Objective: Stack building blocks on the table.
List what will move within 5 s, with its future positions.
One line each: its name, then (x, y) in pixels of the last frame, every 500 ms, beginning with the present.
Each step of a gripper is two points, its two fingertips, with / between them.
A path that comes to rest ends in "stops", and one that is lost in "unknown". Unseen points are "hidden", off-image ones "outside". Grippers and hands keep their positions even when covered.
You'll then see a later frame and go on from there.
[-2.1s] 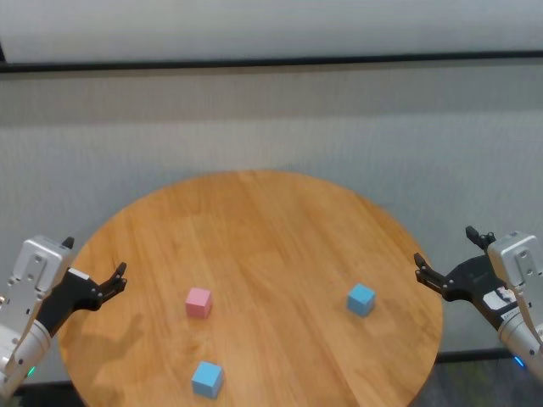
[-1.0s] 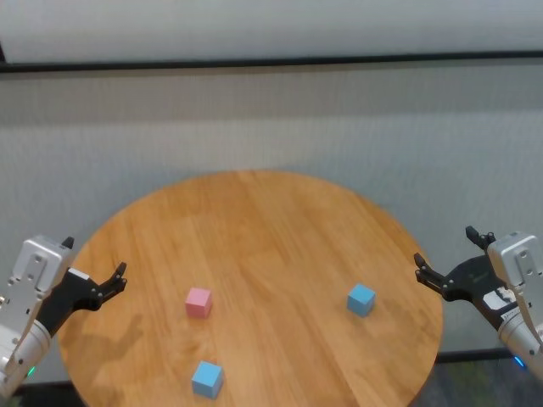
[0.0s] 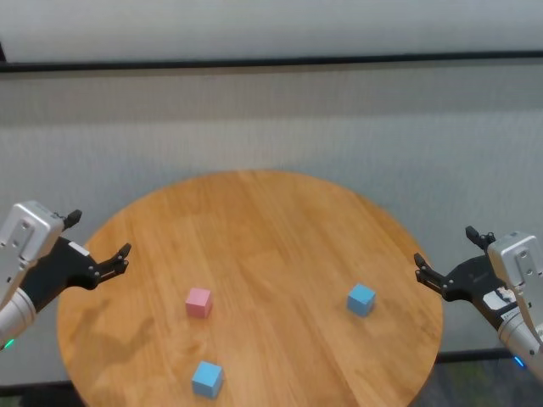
robot's left gripper: (78, 208)/(124, 240) (86, 223)/(129, 258) (114, 257)/(153, 297) (154, 298)/(187, 346) (185, 324)/(215, 374) (200, 333)/(228, 381) (204, 335)/(233, 381) (205, 339)/(233, 382) (203, 341)/(232, 383) stops

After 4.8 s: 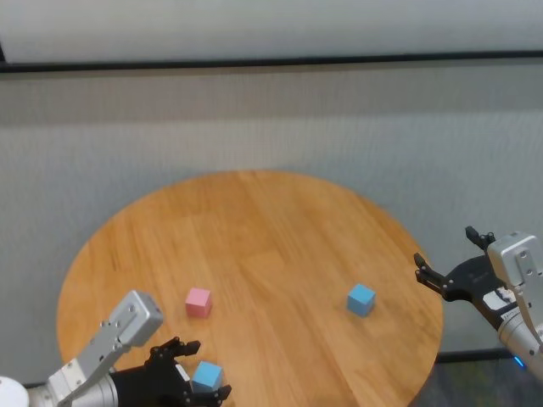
blue cube: (208, 380) (208, 380) (208, 380) (208, 380) (208, 379) (206, 375) (205, 364) (225, 329) (245, 295) (264, 268) (268, 271)
robot's left gripper: (200, 341)/(229, 382) (200, 346)/(229, 387) (199, 348)/(228, 389) (200, 351)/(227, 388) (204, 356)/(224, 384) (205, 358)/(221, 380) (208, 335)/(225, 356) (226, 283)/(243, 303) (247, 252)/(265, 272) (261, 252)/(279, 271) (266, 257)/(283, 275)

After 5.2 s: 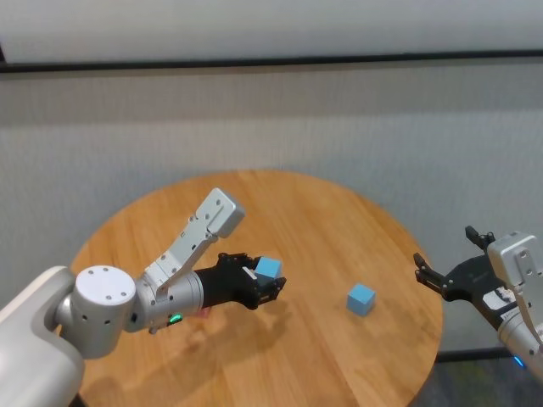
blue cube: (268, 272) (261, 280) (265, 280) (267, 283) (266, 285) (266, 287) (264, 289) stops
robot's left gripper: (263, 259)/(281, 277) (259, 264)/(276, 281) (262, 267)/(279, 283) (263, 267)/(280, 284) (262, 270)/(279, 286) (262, 273)/(279, 289) (258, 271)/(279, 290) (250, 253)/(279, 279) (225, 219)/(259, 248) (185, 213)/(220, 244) (157, 222)/(193, 255)

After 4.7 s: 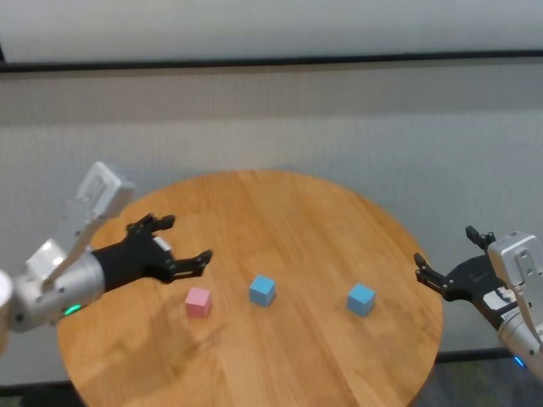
robot's left gripper: (170, 217)/(205, 249) (155, 223)/(190, 257) (159, 222)/(194, 255) stops
robot's right gripper: (418, 258)/(465, 234) (412, 257)/(458, 232) (403, 255)/(442, 227) (395, 257)/(429, 231) (378, 275)/(412, 249) (367, 288)/(399, 262) (360, 291)/(392, 265) (352, 296)/(384, 270) (346, 300)/(378, 274) (344, 303)/(376, 279) (342, 305)/(373, 281)

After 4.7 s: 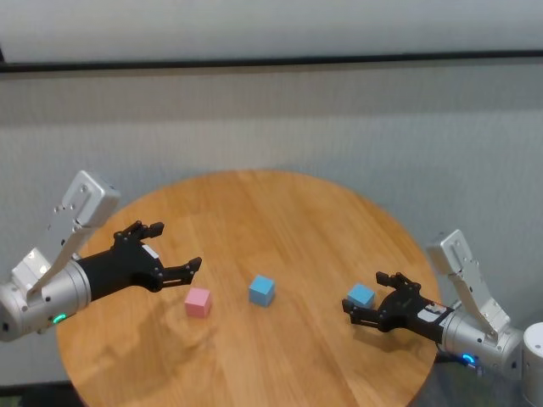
blue cube: (361, 300) (361, 300) (361, 300) (361, 300) (361, 300) (361, 300) (360, 298) (354, 279) (338, 245) (323, 228) (305, 226)
robot's right gripper: (344, 304)/(375, 280) (341, 305)/(372, 282) (338, 307)/(369, 283) (336, 308)/(367, 284) (336, 309)/(366, 287) (340, 307)/(362, 291) (345, 302)/(359, 292) (340, 280)/(351, 271) (324, 249)/(336, 238) (308, 234)/(320, 222) (288, 230)/(300, 218)

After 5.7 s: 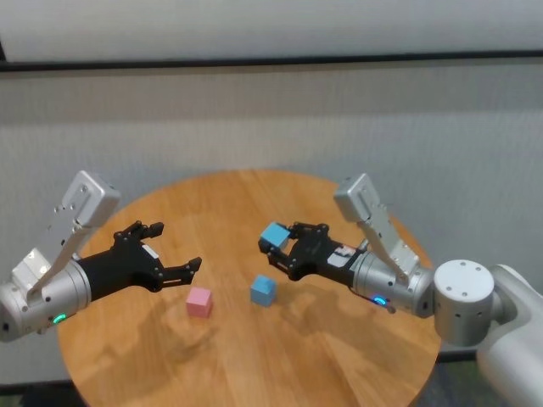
blue cube: (275, 238) (267, 257) (267, 268) (267, 273) (266, 276) stops
robot's right gripper: (260, 249)/(271, 237) (252, 268)/(263, 255) (253, 277)/(264, 265) (254, 281)/(265, 269) (253, 284)/(264, 272) (253, 285)/(264, 273) (251, 284)/(261, 272) (250, 284)/(261, 273) (249, 283)/(263, 268) (248, 271)/(271, 247) (271, 251)/(304, 221)

